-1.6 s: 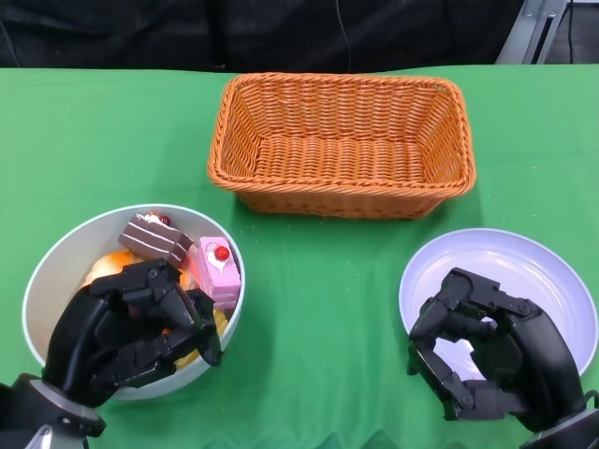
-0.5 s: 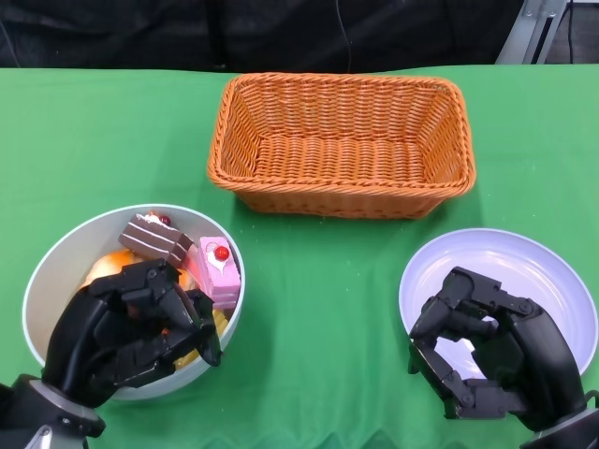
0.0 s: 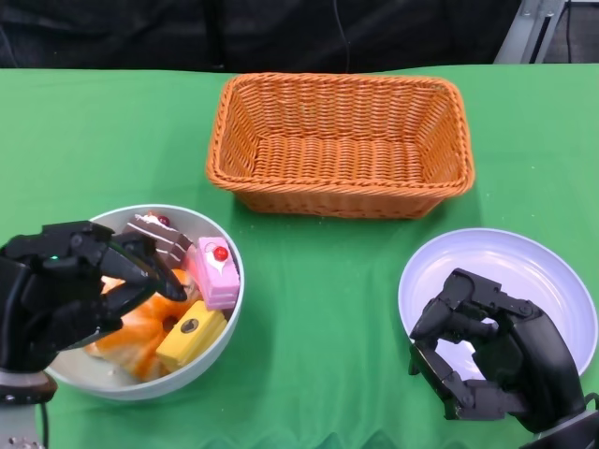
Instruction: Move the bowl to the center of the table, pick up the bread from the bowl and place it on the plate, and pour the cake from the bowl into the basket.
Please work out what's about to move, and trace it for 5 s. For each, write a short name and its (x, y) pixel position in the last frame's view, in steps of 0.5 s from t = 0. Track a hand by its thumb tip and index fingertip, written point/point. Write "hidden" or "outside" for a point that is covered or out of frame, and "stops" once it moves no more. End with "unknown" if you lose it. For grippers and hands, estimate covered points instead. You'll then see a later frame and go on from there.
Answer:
grey bowl: (133, 302) (133, 302) (133, 302) (133, 302) (126, 294) (121, 287) (129, 285) (141, 299) stops
plump croissant bread: (142, 323) (142, 323) (142, 323) (142, 323) (136, 311) (131, 299) (137, 298) (147, 321) stops
ring-shaped croissant bread: (119, 304) (119, 304) (119, 304) (119, 304) (116, 301) (114, 299) (122, 296) (136, 297) stops
brown chocolate cake slice: (155, 240) (155, 240) (155, 240) (155, 240) (145, 235) (138, 229) (148, 230) (182, 242) stops
lilac-pink cake slice with cherry: (218, 272) (218, 272) (218, 272) (218, 272) (206, 257) (195, 242) (200, 244) (225, 293) stops
yellow cake slice: (191, 337) (191, 337) (191, 337) (191, 337) (183, 320) (176, 304) (179, 304) (183, 347) stops
coral-red striped cake slice: (195, 269) (195, 269) (195, 269) (195, 269) (185, 258) (178, 248) (186, 250) (210, 278) stops
left black robot hand: (157, 283)/(184, 298) (129, 264)/(134, 245) (101, 246)/(85, 191) (73, 228)/(35, 138) (77, 237)/(36, 157) (83, 244)/(38, 174) (92, 243)/(45, 170) (91, 229)/(42, 143) (76, 226)/(23, 135) (70, 243)/(15, 159) (86, 251)/(35, 168)

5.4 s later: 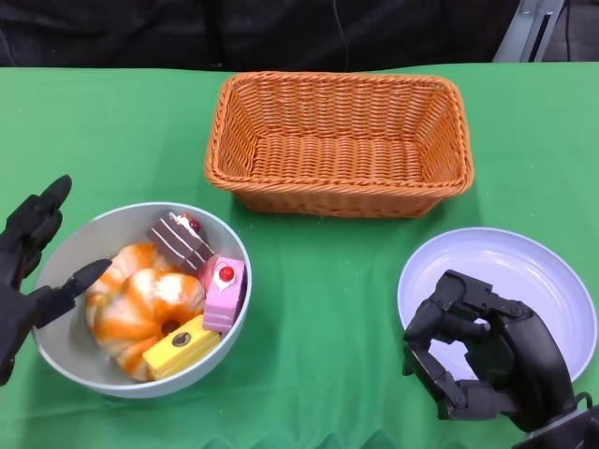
grey bowl: (141, 299) (162, 300) (194, 303) (224, 306) (257, 311) (280, 314) (288, 317) (295, 319) stops
plump croissant bread: (147, 321) (166, 321) (198, 324) (226, 328) (258, 332) (280, 336) (289, 338) (297, 341) stops
ring-shaped croissant bread: (136, 297) (154, 297) (183, 300) (210, 303) (238, 307) (258, 311) (264, 314) (269, 317) stops
brown chocolate cake slice: (182, 242) (199, 242) (227, 244) (251, 247) (280, 250) (300, 253) (305, 256) (311, 258) stops
lilac-pink cake slice with cherry: (225, 293) (243, 294) (276, 295) (305, 296) (338, 299) (361, 301) (369, 302) (377, 303) stops
yellow cake slice: (183, 347) (202, 347) (236, 350) (269, 353) (303, 357) (327, 361) (336, 363) (345, 364) stops
coral-red striped cake slice: (210, 278) (228, 279) (258, 282) (285, 284) (315, 289) (336, 292) (343, 293) (350, 294) stops
left black robot hand: (110, 261)/(68, 177) (138, 266)/(94, 186) (167, 270)/(122, 192) (194, 277)/(150, 203) (221, 281)/(180, 209) (236, 283)/(198, 211) (233, 280)/(195, 208) (231, 278)/(193, 205) (205, 257)/(170, 180) (184, 240)/(170, 185) (178, 237)/(185, 215)

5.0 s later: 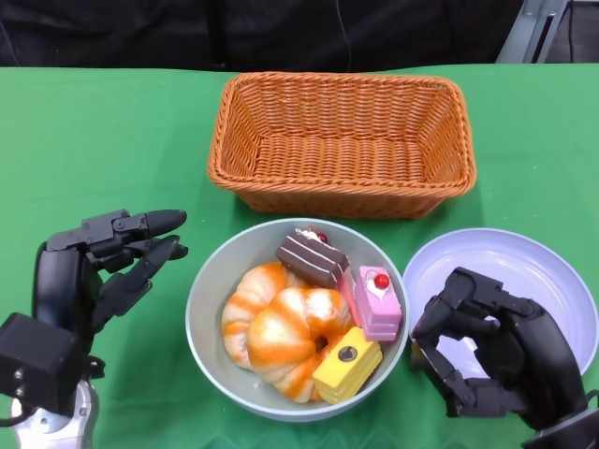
grey bowl: (297, 320) (297, 320) (297, 320) (297, 320) (297, 320) (297, 320) (297, 320) (299, 317) (301, 313) (305, 306) (307, 305)
plump croissant bread: (299, 341) (299, 341) (299, 341) (299, 341) (299, 341) (299, 341) (299, 341) (303, 338) (307, 335) (315, 327) (318, 325)
brown chocolate cake slice: (312, 258) (312, 258) (312, 258) (312, 258) (312, 258) (312, 258) (312, 258) (306, 254) (300, 250) (292, 247) (291, 246)
lilac-pink cake slice with cherry: (378, 303) (378, 303) (378, 303) (378, 303) (378, 303) (378, 303) (378, 303) hidden hidden (367, 254) (368, 253)
yellow cake slice: (347, 365) (347, 365) (347, 365) (347, 365) (347, 365) (347, 365) (347, 365) (353, 358) (358, 351) (369, 336) (373, 331)
left black robot hand: (178, 237)/(185, 215) (178, 229)/(186, 210) (185, 224)/(194, 205) (188, 222)/(196, 204) (185, 216)/(193, 199) (177, 209)/(185, 191) (169, 202)/(177, 184) (173, 204)/(181, 186) (176, 205)/(185, 189) stops
right black robot hand: (415, 341)/(416, 369) (416, 333)/(408, 304) (416, 318)/(396, 268) (391, 307)/(364, 240) (367, 312)/(336, 239) (343, 327)/(310, 257) (319, 342)/(285, 275) (313, 343)/(275, 280) (306, 344)/(266, 284) (305, 345)/(262, 286) (319, 358)/(267, 299)

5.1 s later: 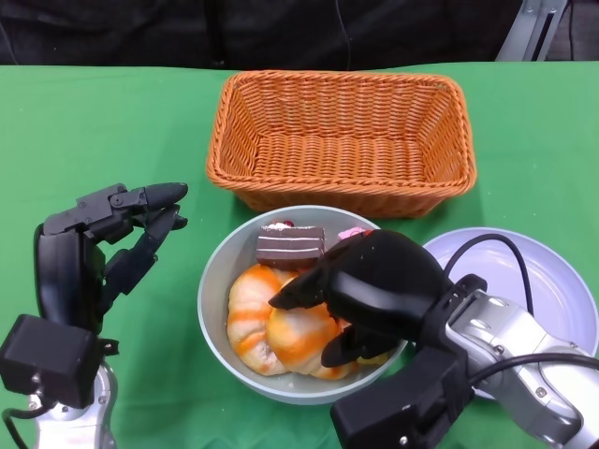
grey bowl: (307, 305) (306, 306) (304, 309) (302, 311) (301, 314) (298, 314) stops
plump croissant bread: (318, 325) (316, 325) (314, 328) (313, 332) (310, 334) (310, 334) (309, 332) (304, 327) (299, 318) (294, 286) (306, 251)
ring-shaped croissant bread: (276, 320) (274, 321) (271, 326) (269, 331) stops
brown chocolate cake slice: (291, 246) (288, 247) (282, 251) (276, 254) (271, 258) (270, 259) (270, 258) (271, 256) (271, 252) (272, 245) (279, 251)
lilac-pink cake slice with cherry: (369, 253) (367, 254) (362, 254) (357, 254) (350, 253) (349, 253) (350, 254) (351, 263) (352, 273) (353, 278) (354, 281)
yellow cake slice: (373, 331) hidden hidden hidden hidden hidden hidden (366, 336) (362, 337) (349, 345) (348, 343)
coral-red striped cake slice: hidden (332, 268) (326, 270) (320, 272) (312, 275) (310, 275) (310, 276) hidden hidden hidden hidden
right black robot hand: (322, 361)/(269, 302) (315, 380)/(264, 313) (309, 384)/(259, 319) (303, 388)/(254, 325) (297, 382)/(251, 330) (295, 377)/(252, 334) (292, 366)/(256, 328) (285, 353)/(254, 318) (281, 341)/(251, 303) (282, 308)/(255, 265) (297, 268)/(275, 220)

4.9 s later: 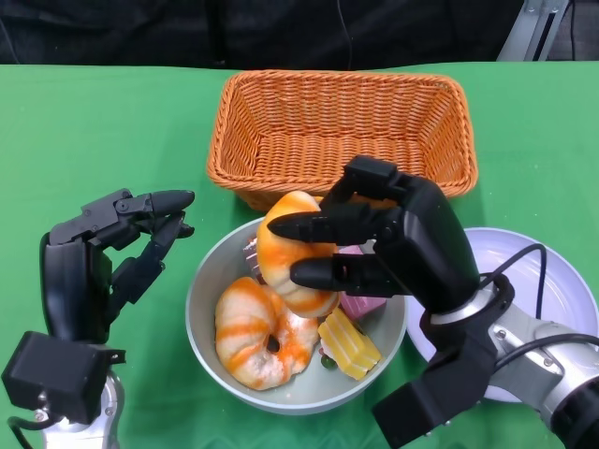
plump croissant bread: (300, 254) (340, 243) (402, 226) (462, 230) (499, 289) (518, 321) (526, 329) (522, 319) (514, 304) (507, 283) (502, 282)
left black robot hand: (183, 212)/(194, 195) (177, 206)/(185, 189) (173, 198)/(180, 181) (174, 194)/(182, 177) (177, 187)/(185, 171) (178, 184)/(185, 170) (179, 187)/(186, 172) (180, 191)/(186, 177) (180, 196)/(186, 181) (180, 199)/(187, 185) (181, 201)/(187, 187)
right black robot hand: (290, 273)/(268, 226) (332, 250)/(319, 203) (397, 224)/(398, 178) (456, 217)/(462, 177) (486, 267)/(485, 241) (500, 299)/(493, 276) (507, 306)/(499, 284) (505, 305)/(495, 274) (501, 302)/(489, 261) (500, 299)/(492, 242) (498, 301)/(492, 236)

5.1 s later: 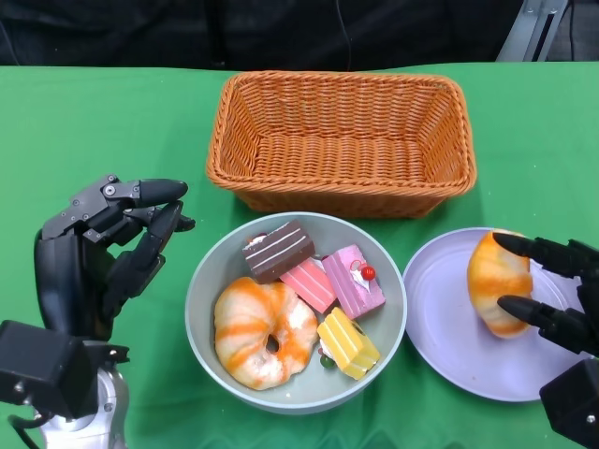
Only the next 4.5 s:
plump croissant bread: (501, 283) (463, 311) stops
left black robot hand: (181, 201)/(187, 187) (181, 202)/(187, 188) (179, 201)/(186, 187) (182, 198)/(189, 184) (183, 186)/(191, 172) (186, 182)/(194, 168) (189, 181)/(196, 166) (191, 182)/(198, 168) stops
right black robot hand: (497, 301)/(492, 235) (494, 313)/(483, 244) (487, 313)/(475, 240) (465, 302)/(451, 224) (426, 292)/(406, 212) (363, 327)/(323, 249) (323, 356)/(269, 283) (319, 364)/(264, 296) (322, 371)/(268, 307) (318, 369)/(266, 307)

